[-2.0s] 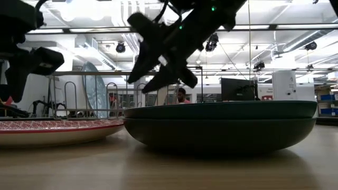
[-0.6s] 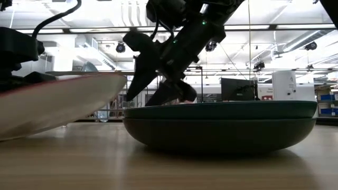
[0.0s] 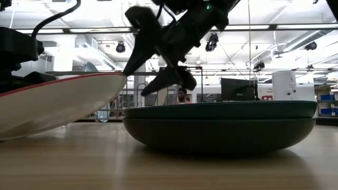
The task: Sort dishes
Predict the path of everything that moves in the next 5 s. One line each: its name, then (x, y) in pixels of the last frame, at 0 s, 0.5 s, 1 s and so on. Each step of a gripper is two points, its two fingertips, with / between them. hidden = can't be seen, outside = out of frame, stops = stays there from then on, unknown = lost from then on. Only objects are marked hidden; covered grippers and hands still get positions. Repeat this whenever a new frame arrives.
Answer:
red patterned plate: (46, 107) (50, 107) (53, 107) (73, 83) (93, 59) (111, 36) (125, 22) (138, 8) (146, 0) hidden hidden
teal plate: (220, 116) (220, 116) (220, 116) (225, 116) (230, 116) (233, 117) stops
dark gray plate: (220, 135) (220, 135) (220, 135) (224, 135) (229, 135) (232, 135) stops
robot's left gripper: (10, 137)/outside (16, 135)/outside (24, 132)/outside (27, 106)/(1, 109) (43, 55)/(23, 52) (67, 8)/(55, 5) (66, 21)/(57, 20) outside outside outside outside
robot's right gripper: (125, 79)/(142, 95) (106, 84)/(123, 105) (105, 96)/(114, 106) (112, 95)/(112, 96) (124, 66)/(124, 66) (151, 15)/(151, 15) (172, 10)/(172, 10) outside outside outside outside

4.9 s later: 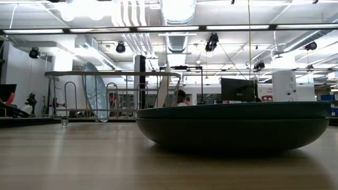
red patterned plate: hidden hidden hidden (145, 0) (145, 20) (148, 38) (148, 49) (146, 55) (144, 50) (140, 34) (128, 28)
robot's right gripper: outside outside outside outside (159, 0)/(159, 0) (165, 23)/(165, 23) (156, 26)/(156, 26) (152, 35)/(152, 35) (153, 36)/(153, 36) (150, 11)/(150, 11) (139, 15)/(139, 15)

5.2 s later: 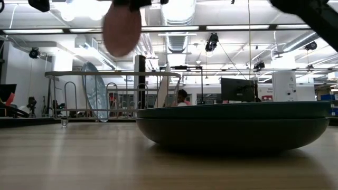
red patterned plate: (122, 28) (145, 36) (146, 58) (149, 66) (149, 73) (147, 75) (146, 76) (146, 78) (143, 81) (140, 84) (139, 86)
light blue plate: (96, 92) (96, 92) (96, 92) (96, 92) (96, 92) (96, 92) (96, 92) (95, 92) (89, 91) (84, 89) (84, 89)
navy patterned plate with cream underside: (163, 92) (163, 92) (163, 92) (163, 92) (163, 92) (163, 92) (163, 92) (163, 92) (159, 92) (156, 92) (156, 92)
robot's right gripper: (134, 7)/(134, 7) (158, 18)/(158, 18) (156, 36)/(156, 36) (157, 46)/(157, 46) (156, 52)/(156, 52) (156, 58)/(156, 58) (154, 59)/(154, 59) (152, 61)/(152, 61) (150, 60)/(150, 60) (151, 63)/(151, 63) (150, 67)/(151, 67)

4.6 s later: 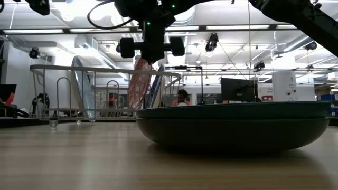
red patterned plate: (139, 84) (139, 86) (139, 88) (140, 90) stops
robot's left gripper: outside outside outside outside outside outside (57, 46)/(46, 41) (57, 67)/(54, 65) (56, 74)/(56, 74) (57, 62)/(54, 61) (76, 35)/(61, 32)
robot's right gripper: (151, 64)/(151, 64) (149, 67)/(150, 67) (148, 69)/(150, 69) (143, 68)/(152, 68) (141, 54)/(153, 53) (158, 47)/(163, 46) (163, 40)/(163, 40) (163, 40)/(163, 40) (163, 40)/(163, 40) (176, 41)/(176, 40) (183, 31)/(183, 31)

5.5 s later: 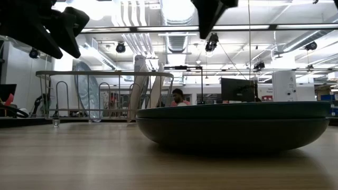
translucent green plate: hidden hidden hidden hidden hidden hidden hidden (207, 112) (214, 101) (242, 90) (257, 92)
robot's left gripper: (77, 55)/(62, 55) (79, 49)/(63, 49) (81, 48)/(65, 48) (78, 55)/(63, 57) (77, 62)/(61, 64) stops
robot's right gripper: (204, 39)/(204, 39) (224, 58)/(224, 58) (223, 101)/(223, 101) (216, 105)/(216, 103) (220, 118)/(220, 114) (218, 120)/(218, 119) (219, 120)/(219, 120) (209, 106)/(209, 106) (211, 84)/(211, 84) (246, 69)/(246, 69) (254, 76)/(254, 76)

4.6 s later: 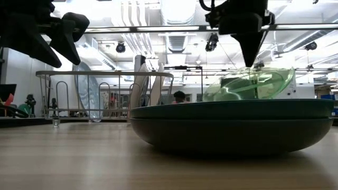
teal plate: (232, 116) (232, 116) (232, 116) (232, 116) (232, 116) (232, 116) (227, 116) (228, 114) (247, 108) (199, 51) (175, 28)
dark gray plate: (231, 136) (231, 136) (231, 136) (231, 136) (231, 136) (231, 136) (226, 136) (226, 138) (243, 140) (237, 139) (236, 139)
translucent green plate: (249, 88) (259, 93) (248, 108) hidden hidden hidden hidden hidden hidden hidden hidden
robot's left gripper: (77, 62)/(61, 64) (77, 62)/(61, 64) (76, 63)/(60, 65) (75, 64)/(59, 66) (86, 49)/(65, 51) (122, 77)/(103, 83) (122, 77)/(103, 83) (125, 73)/(108, 79) (126, 77)/(111, 83) (127, 69)/(112, 73) (119, 10)/(112, 7)
robot's right gripper: (250, 67)/(250, 67) (251, 81)/(251, 81) (244, 101)/(244, 101) (250, 94)/(255, 90) (263, 70)/(276, 76) (263, 104)/(276, 105) (257, 124)/(262, 124) (263, 104)/(264, 104) (264, 95)/(264, 95) (234, 47)/(234, 47) outside

